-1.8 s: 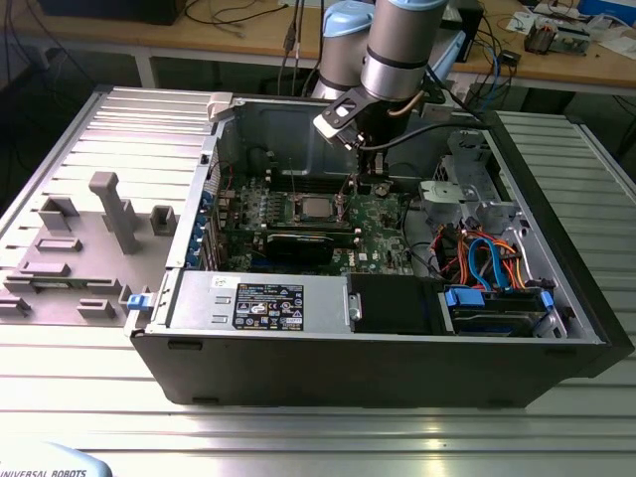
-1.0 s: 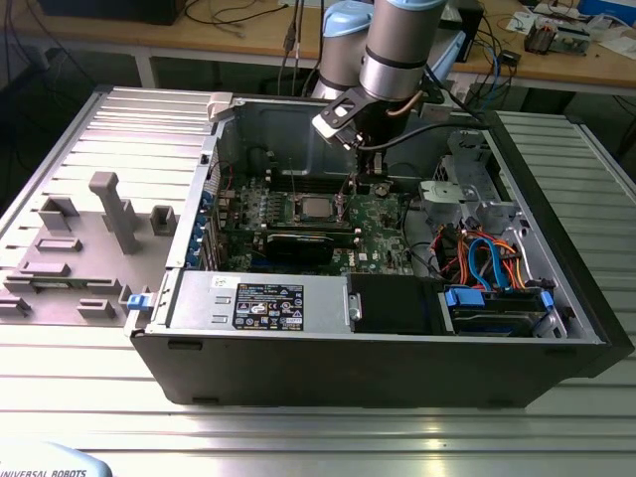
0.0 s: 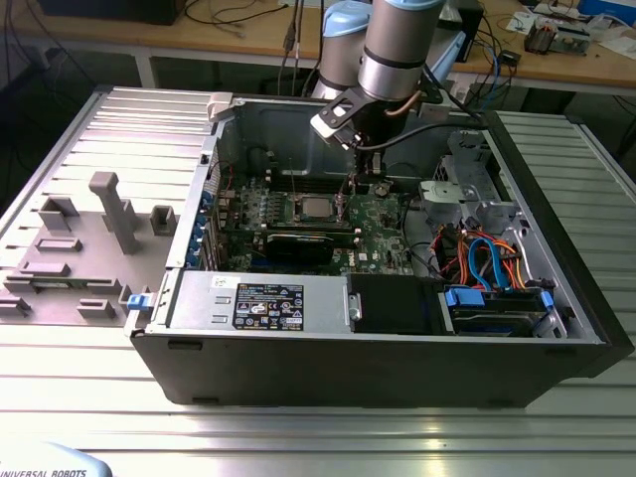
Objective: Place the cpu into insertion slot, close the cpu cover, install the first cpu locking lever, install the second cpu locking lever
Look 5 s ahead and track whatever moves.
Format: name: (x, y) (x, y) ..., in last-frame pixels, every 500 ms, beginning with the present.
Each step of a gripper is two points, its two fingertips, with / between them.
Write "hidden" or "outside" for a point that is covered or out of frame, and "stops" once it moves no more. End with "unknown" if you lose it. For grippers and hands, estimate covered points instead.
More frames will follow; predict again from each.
metal CPU socket cover: (346, 194) (345, 194) (345, 194) (344, 193) (343, 193) (343, 193) (342, 193) (342, 193) (341, 193) (330, 198) (319, 204)

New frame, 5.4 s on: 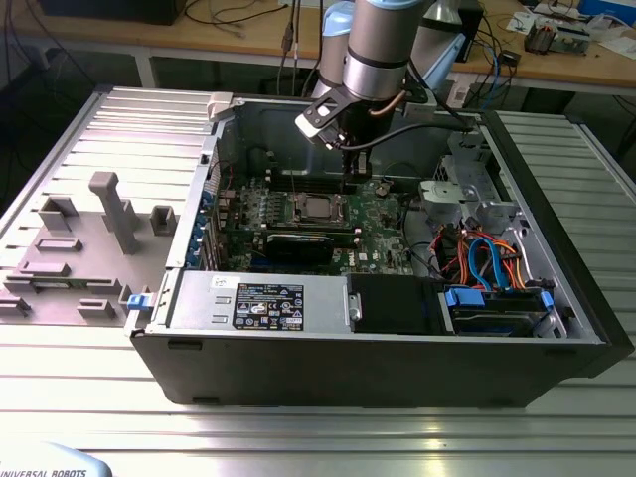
gripper: (348, 193)/(348, 193) (347, 193)/(347, 193) (342, 195)/(342, 194) (338, 195)/(338, 195) (336, 196)/(336, 196) (336, 196)/(336, 196) (332, 196)/(332, 196) (323, 198)/(323, 198) (313, 201)/(313, 201) (306, 203)/(306, 203) (305, 207)/(305, 207)

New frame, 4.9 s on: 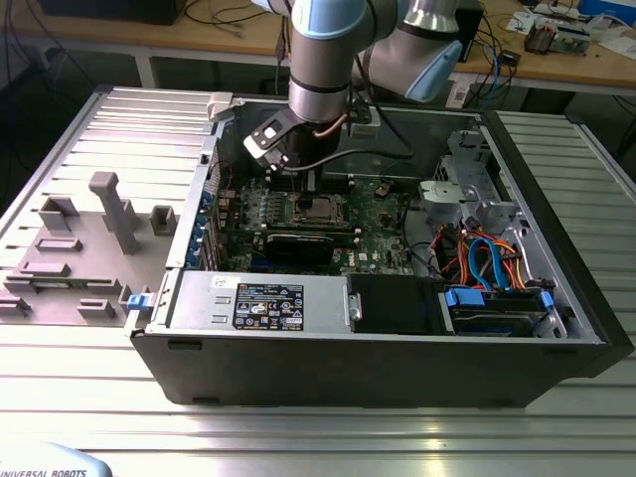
gripper: (305, 207)/(305, 206) (304, 208)/(304, 208) (304, 205)/(304, 205) (312, 206)/(312, 205) (318, 206)/(318, 206) stops

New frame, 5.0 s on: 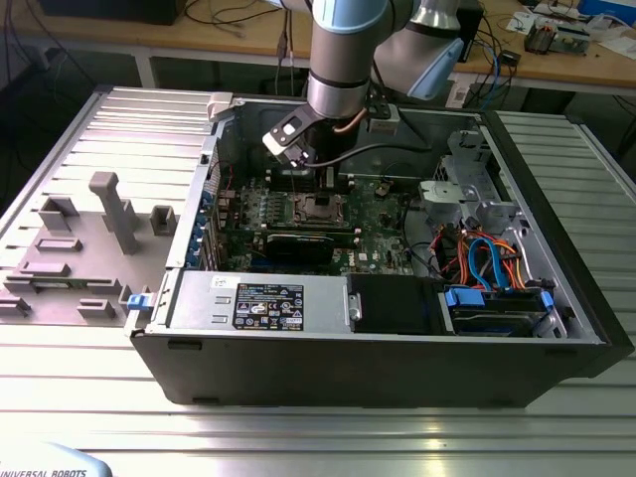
gripper: (321, 205)/(321, 205) (322, 199)/(322, 199) (323, 193)/(323, 192) (323, 188)/(323, 188) stops

